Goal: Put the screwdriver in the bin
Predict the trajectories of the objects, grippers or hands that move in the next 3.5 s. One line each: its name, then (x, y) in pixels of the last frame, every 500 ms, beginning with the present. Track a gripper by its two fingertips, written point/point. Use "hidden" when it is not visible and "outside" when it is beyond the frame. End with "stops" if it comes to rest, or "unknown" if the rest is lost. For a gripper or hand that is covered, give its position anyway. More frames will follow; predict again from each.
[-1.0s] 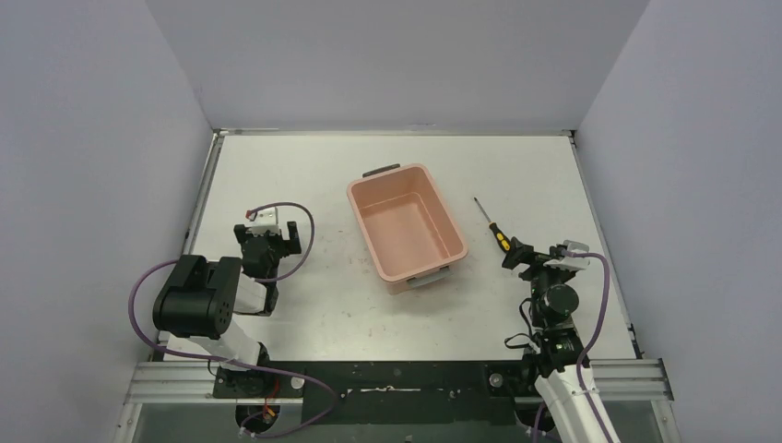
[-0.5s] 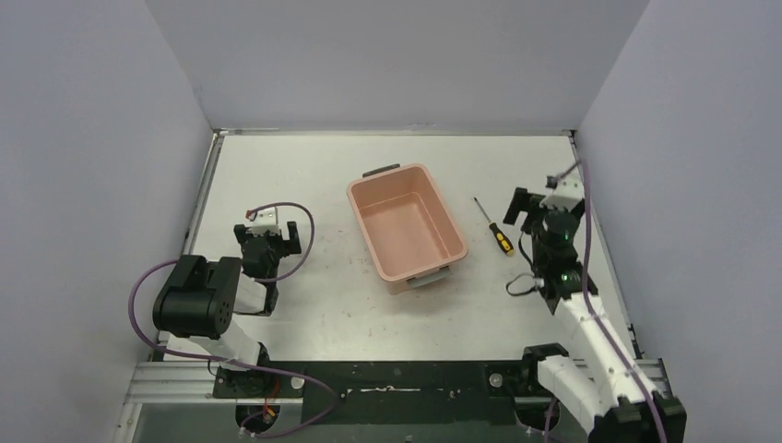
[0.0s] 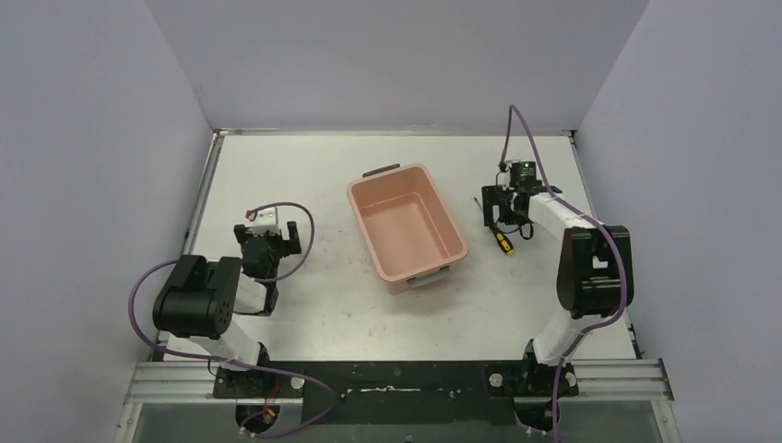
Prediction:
screwdriver with black and yellow handle: (494, 226) (496, 229) (504, 194) (421, 196) (400, 231) (398, 246) stops
right gripper: (487, 224)/(507, 224) (494, 234)/(502, 232) (502, 207)/(512, 205) (425, 212)/(435, 208) (402, 242)/(412, 237) (398, 247)/(413, 240) (434, 227)/(454, 224) (501, 207)/(523, 214)

